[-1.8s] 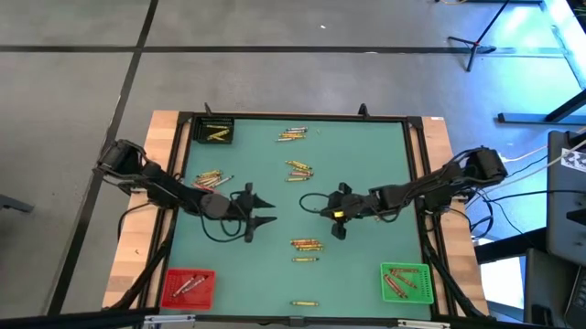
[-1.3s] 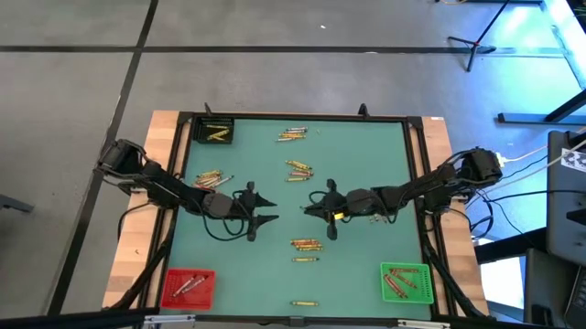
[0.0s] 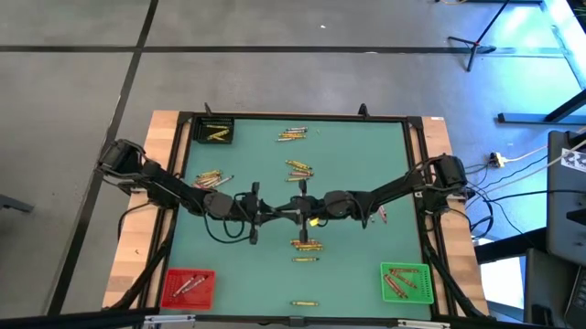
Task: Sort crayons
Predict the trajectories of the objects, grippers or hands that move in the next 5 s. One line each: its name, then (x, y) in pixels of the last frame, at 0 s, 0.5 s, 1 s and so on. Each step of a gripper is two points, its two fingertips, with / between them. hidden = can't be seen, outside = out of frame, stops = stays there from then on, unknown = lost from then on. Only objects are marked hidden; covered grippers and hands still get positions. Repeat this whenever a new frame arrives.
yellow crayon: (278, 213) hidden hidden hidden hidden hidden (219, 133) stops
robot's left gripper: (284, 213)/(284, 213) (270, 193)/(270, 194) (239, 141)/(240, 141) (221, 130)/(222, 130) (215, 129)/(217, 130) (228, 129)/(232, 133) (269, 184)/(270, 190) (274, 216)/(274, 223) (280, 223)/(279, 229) stops
robot's right gripper: (274, 214)/(274, 212) (301, 237)/(299, 225) (311, 242)/(309, 230) (311, 242)/(310, 230) (311, 242)/(310, 230) (311, 242)/(310, 230) (311, 241)/(310, 229) (312, 227)/(314, 215) (351, 220)/(358, 212) (358, 218)/(366, 212) (358, 217)/(361, 214)

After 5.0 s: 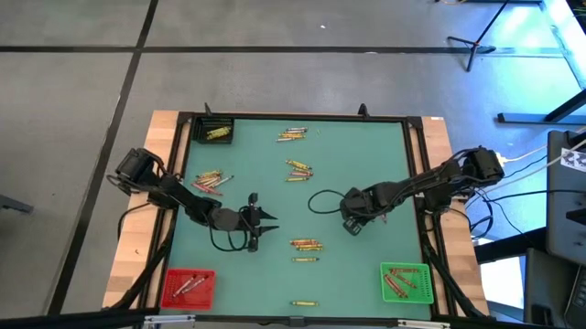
yellow crayon: hidden hidden hidden (292, 219) (290, 219) (290, 219) (275, 194) hidden hidden hidden (217, 129)
red crayon: (211, 190) (211, 192) hidden hidden hidden hidden hidden (205, 200) (205, 200) (205, 200) hidden
robot's left gripper: (279, 220)/(279, 226) (281, 221)/(281, 227) (287, 217)/(287, 226) (291, 215)/(291, 224) (292, 216)/(292, 222) (293, 216)/(293, 216) (281, 199)/(281, 199) (236, 139)/(236, 139) (220, 123)/(221, 124) (220, 127)/(225, 131) (258, 177)/(260, 182)
robot's right gripper: (358, 217)/(361, 214) (348, 213)/(349, 213) (314, 216)/(314, 216) (293, 220)/(293, 220) (292, 220)/(292, 220) (292, 221)/(292, 219) (299, 234)/(297, 220) stops

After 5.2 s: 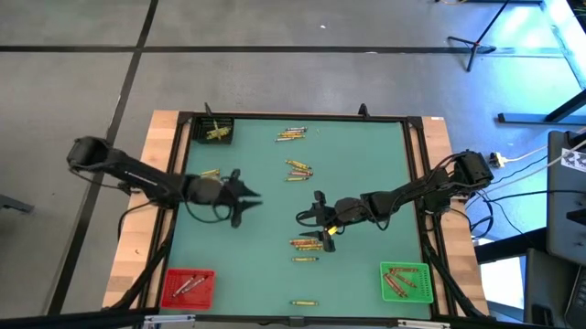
pale pink crayon: hidden hidden hidden hidden hidden hidden (308, 218) (303, 218) (295, 220) (294, 220) hidden
robot's left gripper: (263, 197)/(263, 203) (269, 218)/(269, 224) (275, 224)/(275, 230) (275, 224)/(274, 230) (275, 224)/(274, 230) (275, 222)/(275, 228) (286, 218)/(287, 228) (295, 218)/(295, 228) (299, 219)/(299, 224) (296, 221)/(296, 222) (256, 247)/(256, 248)
robot's right gripper: (299, 234)/(297, 220) (314, 221)/(316, 207) (363, 215)/(371, 204) (366, 217)/(372, 211) (366, 215)/(367, 214) (357, 211)/(357, 211) (324, 220)/(324, 220) (298, 222)/(298, 221) (294, 223)/(294, 222) (295, 227)/(294, 220) (298, 239)/(296, 227)

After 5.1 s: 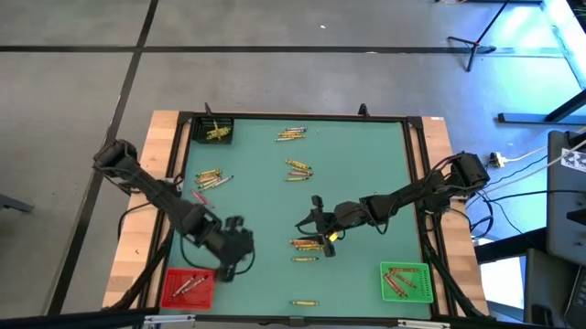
robot's left gripper: (245, 258)/(244, 259) (203, 290)/(203, 291) (200, 284)/(202, 290) (250, 236)/(252, 244) (268, 232)/(269, 238) (267, 217)/(269, 224) stops
robot's right gripper: (298, 239)/(296, 227) (298, 238)/(296, 226) (299, 239)/(296, 227) (298, 239)/(297, 227) (312, 220)/(314, 206) (354, 194)/(361, 186) (374, 191)/(381, 187) (375, 196)/(382, 192) (374, 197)/(380, 193) (375, 195)/(377, 194) (377, 192)/(377, 191)

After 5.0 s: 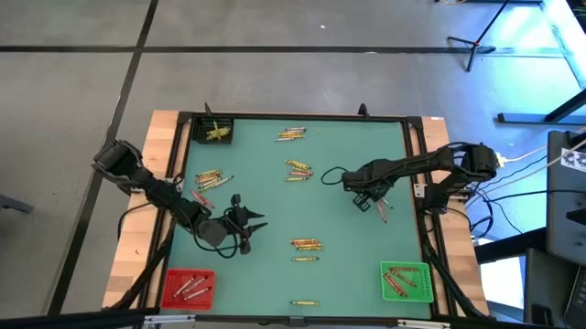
pale pink crayon: (385, 200) hidden hidden hidden (352, 239) hidden hidden (306, 242) (294, 239) (283, 239) (278, 240)
red crayon: (381, 212) (381, 212) (378, 221) (381, 236) (383, 249) (385, 260) (385, 265) stops
robot's left gripper: (267, 216)/(268, 223) (268, 216)/(269, 222) (269, 213)/(270, 219) (269, 216)/(271, 222) (269, 216)/(271, 222) (269, 216)/(271, 222) (270, 219)/(272, 225) (274, 217)/(275, 227) (274, 224)/(274, 234) (283, 233)/(282, 244) (285, 236)/(284, 245)
robot's right gripper: (377, 192)/(377, 191) (371, 192)/(371, 192) (348, 194)/(348, 194) (351, 228)/(352, 224) (348, 250)/(348, 239) (347, 249)/(347, 244) (347, 245)/(347, 244) (327, 243)/(327, 242) (293, 237)/(293, 236) (275, 241)/(275, 240) (274, 241)/(274, 240)

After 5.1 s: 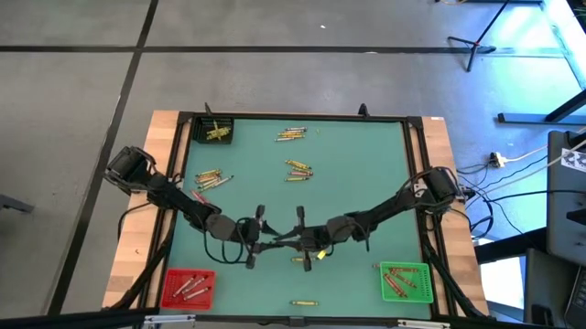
pale pink crayon: (277, 240) (276, 244) (273, 249) hidden hidden (203, 290) hidden (206, 292) stops
robot's left gripper: (285, 237)/(284, 245) (284, 243)/(284, 244) (271, 251)/(271, 252) (225, 282)/(225, 282) (193, 295)/(193, 296) (195, 289)/(197, 296) (241, 261)/(242, 269) (273, 255)/(272, 263) (287, 256)/(286, 264) (282, 249)/(281, 257) (283, 249)/(281, 257)
robot's right gripper: (274, 242)/(274, 241) (274, 244)/(274, 240) (286, 255)/(284, 243) (287, 253)/(285, 241) (287, 255)/(285, 243) (287, 255)/(285, 243) (288, 254)/(286, 242) (322, 252)/(319, 240) (351, 254)/(350, 242) (365, 267)/(366, 255) (371, 272)/(374, 261)

